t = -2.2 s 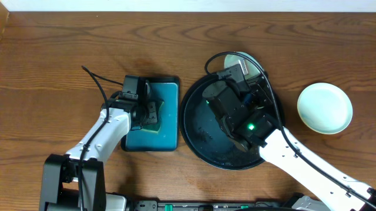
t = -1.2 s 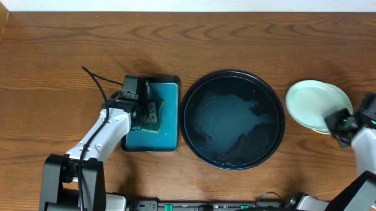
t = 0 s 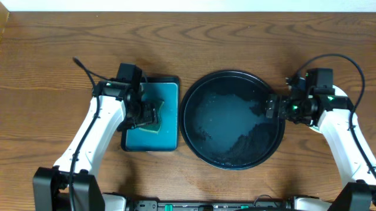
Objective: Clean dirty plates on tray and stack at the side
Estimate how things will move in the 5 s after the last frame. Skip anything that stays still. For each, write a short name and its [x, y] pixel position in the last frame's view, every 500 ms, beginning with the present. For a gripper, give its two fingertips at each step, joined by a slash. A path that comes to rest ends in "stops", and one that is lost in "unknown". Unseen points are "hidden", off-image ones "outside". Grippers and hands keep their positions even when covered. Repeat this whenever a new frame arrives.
robot's left gripper: [135, 125]/[157, 121] [128, 125]/[151, 122] [124, 131]/[148, 132] stops
robot's right gripper: [263, 108]/[288, 113] [270, 113]/[299, 114] [279, 126]/[312, 126] [276, 142]/[308, 142] [276, 147]/[307, 147] [280, 128]/[313, 127] [283, 116]/[318, 113] [277, 120]/[309, 120] stops

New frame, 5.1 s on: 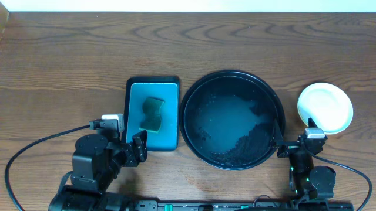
robot's left gripper: [124, 131]/[149, 132] [121, 127]/[145, 130] [122, 115]/[147, 121] [124, 118]/[149, 124] stops

